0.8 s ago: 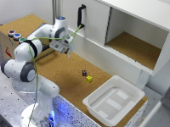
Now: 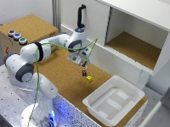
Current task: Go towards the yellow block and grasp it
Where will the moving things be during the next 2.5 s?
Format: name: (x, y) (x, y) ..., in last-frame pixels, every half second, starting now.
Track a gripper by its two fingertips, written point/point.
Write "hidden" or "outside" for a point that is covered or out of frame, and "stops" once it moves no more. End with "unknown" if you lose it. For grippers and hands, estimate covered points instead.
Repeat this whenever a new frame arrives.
gripper: (86, 64)/(78, 60) (92, 70)/(83, 66) (94, 73)/(85, 69) (94, 76)/(87, 72) (94, 78)/(87, 73) (92, 77)/(89, 75)

